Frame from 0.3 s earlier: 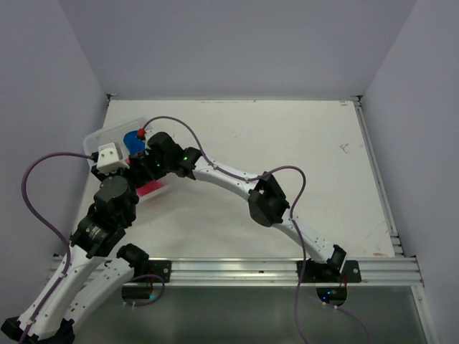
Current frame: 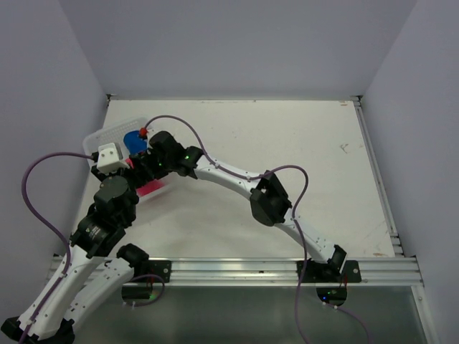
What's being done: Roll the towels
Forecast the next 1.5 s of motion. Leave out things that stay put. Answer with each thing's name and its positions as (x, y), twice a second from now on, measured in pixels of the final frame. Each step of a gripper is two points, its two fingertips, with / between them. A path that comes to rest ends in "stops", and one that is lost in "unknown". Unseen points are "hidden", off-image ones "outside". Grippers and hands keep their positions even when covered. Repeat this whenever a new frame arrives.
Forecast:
robot's left gripper: (121, 163)/(144, 157) (120, 163)/(144, 157) (134, 160)/(159, 156) (146, 156)/(170, 154)
robot's right gripper: (136, 181)/(155, 171) (147, 161)/(168, 153) (228, 135)/(254, 130) (294, 153)/(321, 154)

